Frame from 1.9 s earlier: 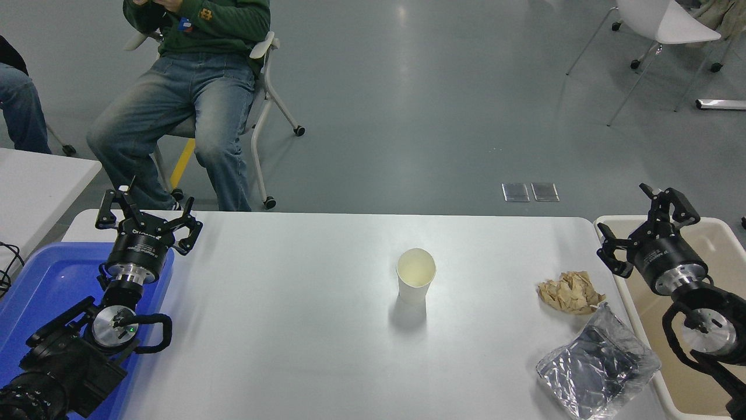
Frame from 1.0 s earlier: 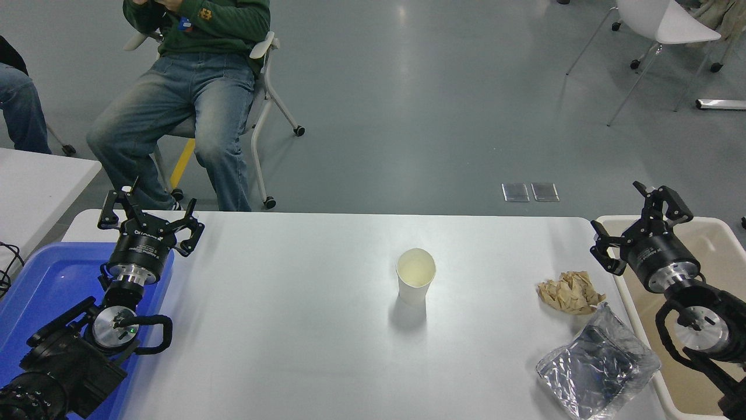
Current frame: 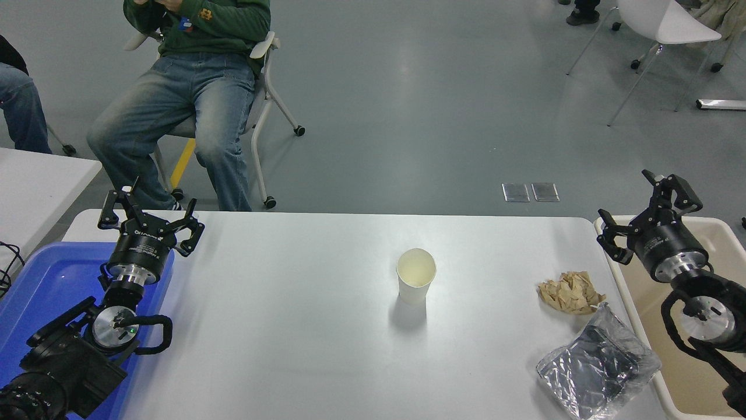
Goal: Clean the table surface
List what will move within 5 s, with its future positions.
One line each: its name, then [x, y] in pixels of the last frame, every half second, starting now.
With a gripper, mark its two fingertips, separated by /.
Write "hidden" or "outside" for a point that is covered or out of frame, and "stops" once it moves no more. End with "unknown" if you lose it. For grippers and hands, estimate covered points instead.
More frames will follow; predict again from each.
robot's right gripper: [653, 166]/[610, 201] [668, 156]/[623, 192] [650, 155]/[613, 194] [613, 148]/[585, 189] [526, 137]/[524, 177] [444, 163]/[467, 186] [400, 215]/[436, 215] [408, 250]/[447, 241] [419, 268]/[453, 262] [432, 265]/[432, 265] [432, 258]/[432, 258]

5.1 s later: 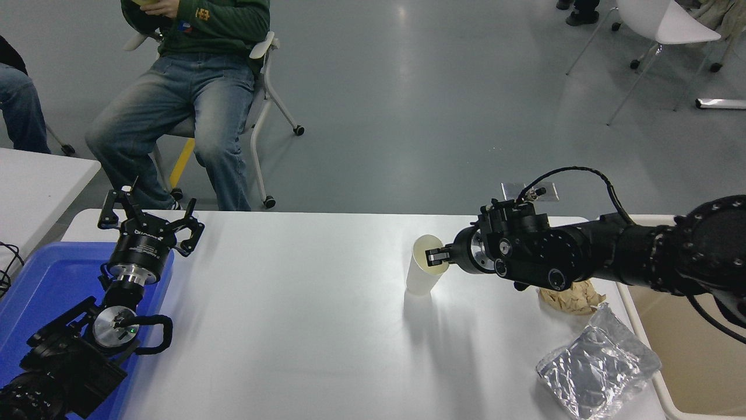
white paper cup: [427, 264] [448, 229] [481, 202] [541, 185] [619, 187] [679, 204] [710, 234] [719, 264] [720, 279] [706, 287] [672, 313]
robot's right gripper: [432, 254]/[432, 254] [450, 220]/[450, 220] [484, 193]/[484, 193] [552, 172]/[552, 172] [641, 181]/[641, 181] [708, 202]/[708, 202] [728, 226]/[728, 226] [741, 262]/[741, 262] [740, 277]/[740, 277] [727, 280]/[729, 280] [707, 268]/outside

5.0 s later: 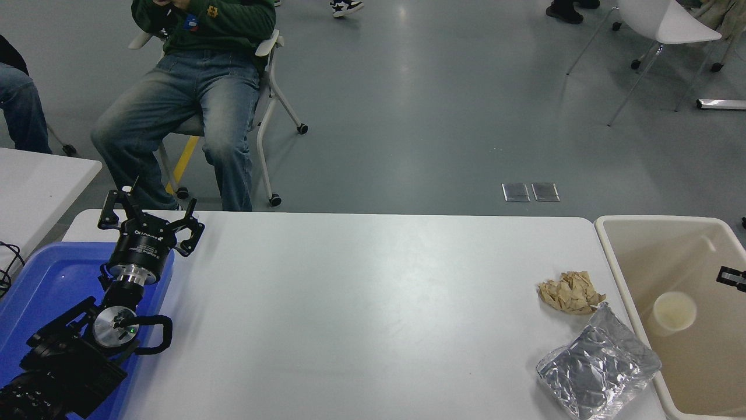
robot's right gripper: [707, 268]/outside [709, 262]/outside [732, 244]/outside [739, 203]/outside [724, 162]/[703, 205] [699, 152]/[646, 185] [672, 173]/[616, 198] [665, 179]/[611, 204] [654, 179]/[603, 207] [654, 179]/[604, 208] [663, 175]/[616, 211]

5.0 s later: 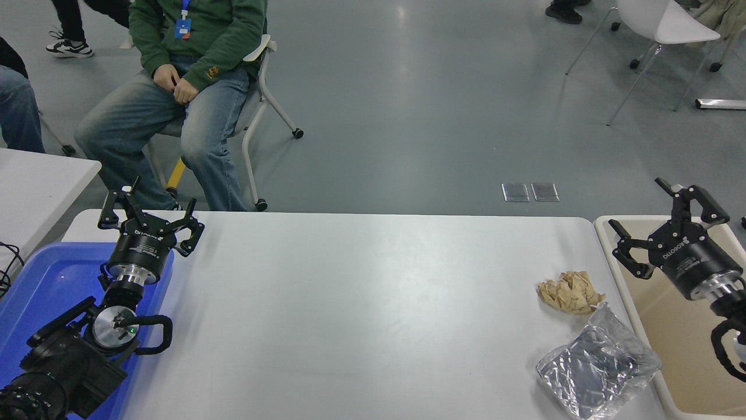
silver foil bag: [598, 365] [598, 365] [598, 365] [598, 365] [598, 365] [598, 365] [598, 365] [596, 364] [601, 360] [621, 350] [646, 327]
robot's right gripper: [663, 176]/[616, 211] [670, 185]/[636, 232] [659, 243]/[654, 291] [660, 318]/[688, 364] [639, 350]/[676, 392] [616, 353]/[649, 393] [607, 360]/[633, 393] [608, 382]/[608, 382] [614, 377]/[614, 377] [626, 367]/[626, 367] [658, 340]/[658, 340]

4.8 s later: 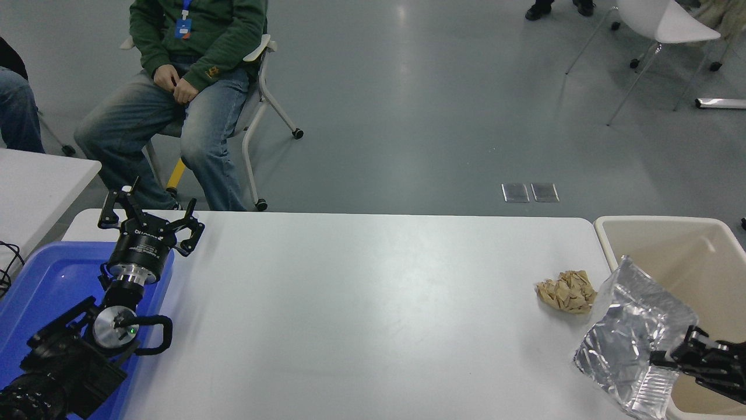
silver foil bag: [635, 339] [661, 311] [696, 289] [705, 272] [699, 254] [697, 256] [693, 260] [688, 259] [687, 260] [689, 260] hidden
robot's right gripper: [645, 353]/[645, 353] [673, 322]/[673, 322] [716, 300]/[716, 300] [729, 283]/[729, 283] [721, 266]/[721, 266] [720, 271]/[720, 271] [727, 278]/[727, 278] [715, 276]/[715, 276] [716, 274]/[716, 274] [710, 258]/outside [713, 256]/outside

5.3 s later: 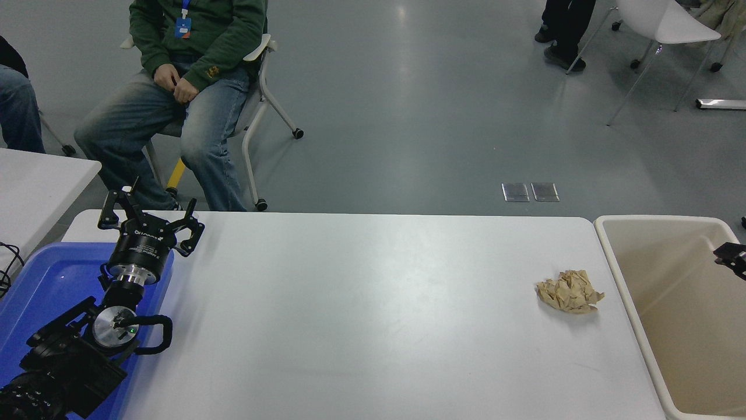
robot's right gripper: [720, 254]/outside [733, 240]/outside [740, 190]/outside [719, 139]/[695, 187] [716, 140]/[672, 183] [690, 159]/[641, 195] [676, 176]/[626, 206] [647, 193]/[603, 223] [654, 189]/[614, 224] [615, 188]/[599, 235] [572, 211]/[586, 259]

